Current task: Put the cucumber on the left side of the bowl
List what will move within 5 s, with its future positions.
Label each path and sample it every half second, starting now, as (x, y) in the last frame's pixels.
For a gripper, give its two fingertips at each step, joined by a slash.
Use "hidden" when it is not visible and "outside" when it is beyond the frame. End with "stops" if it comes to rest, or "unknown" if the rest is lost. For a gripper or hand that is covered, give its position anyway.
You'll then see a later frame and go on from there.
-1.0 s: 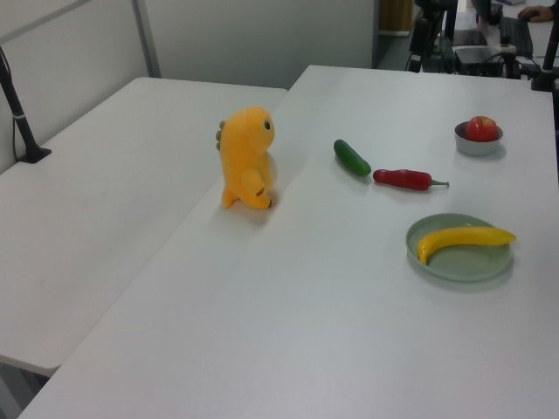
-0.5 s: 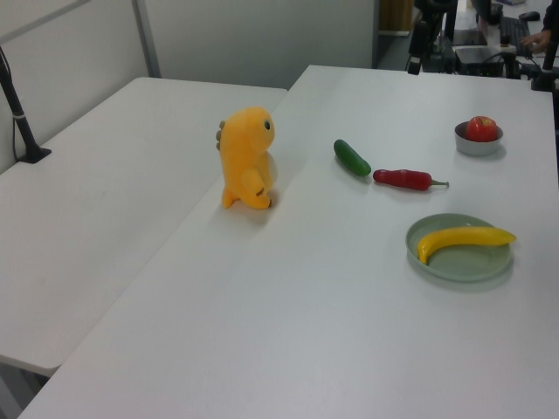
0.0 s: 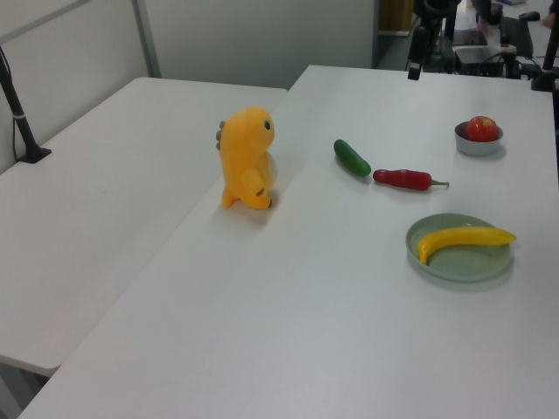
green cucumber: (352, 158) (352, 158) (352, 158) (352, 158) (352, 158) (354, 157) (358, 156) (375, 141) (405, 121) (453, 127) (473, 138)
gripper: (424, 65)/(413, 79) (406, 79)/(398, 94) (376, 94)/(364, 109) (364, 120)/(350, 136) (362, 133)/(345, 146) (364, 143)/(345, 156) (357, 150)/(348, 158) (361, 142)/(352, 149) (401, 117)/(392, 126) (446, 130)/(443, 140) (466, 142)/(465, 151)

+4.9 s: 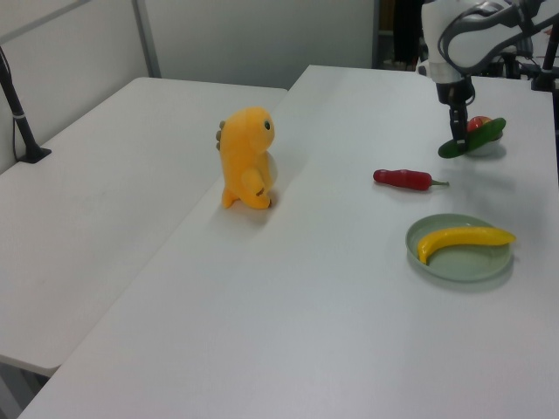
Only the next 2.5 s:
green cucumber: (473, 138) (475, 142) (487, 158) (495, 179) stops
gripper: (464, 141)/(464, 150) (467, 145)/(466, 155) (468, 138)/(466, 152) (461, 104)/(457, 120) (442, 55)/(429, 66) (431, 48)/(416, 58)

